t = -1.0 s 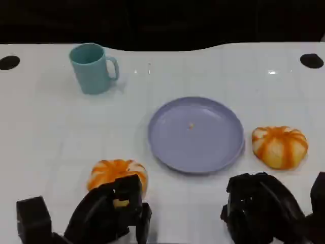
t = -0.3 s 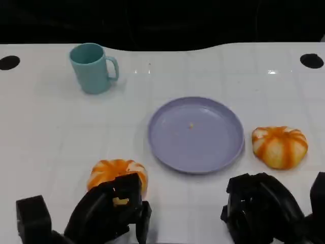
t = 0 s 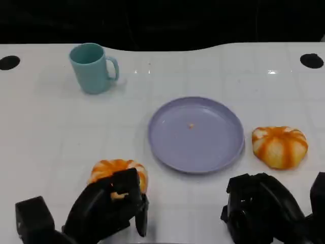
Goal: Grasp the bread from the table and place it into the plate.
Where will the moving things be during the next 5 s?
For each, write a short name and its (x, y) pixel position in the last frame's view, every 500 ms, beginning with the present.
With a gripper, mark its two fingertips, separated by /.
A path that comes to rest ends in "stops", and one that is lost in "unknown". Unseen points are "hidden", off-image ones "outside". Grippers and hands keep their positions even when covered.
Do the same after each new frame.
orange striped bread bun: (118, 184) (118, 184) (118, 184) (118, 184) (118, 184) (118, 184) (118, 183) (118, 179) (118, 174) (115, 167) (113, 155)
left gripper: (143, 234)/(139, 207) (146, 202)/(156, 177) (140, 216)/(151, 154) (125, 217)/(146, 151) (117, 217)/(141, 153) (114, 216)/(138, 157) (118, 208)/(139, 155) (123, 201)/(139, 159) (128, 195)/(139, 163) (125, 187)/(134, 157) (125, 174)/(133, 144)

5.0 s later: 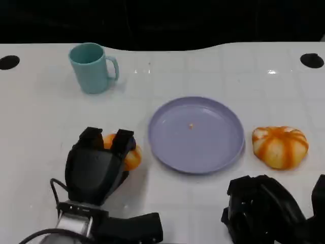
orange striped bread bun: (113, 155) (123, 136) (136, 121) (168, 121) (181, 120) (192, 133) (194, 136) stops
left gripper: (125, 174)/(133, 144) (134, 156)/(142, 127) (147, 142)/(156, 114) (178, 143)/(188, 114) (189, 142)/(201, 114) (187, 149)/(204, 106) (188, 146)/(203, 98) (192, 151)/(196, 112) (178, 169)/(170, 161) (162, 203)/(157, 185) (147, 236)/(145, 209)

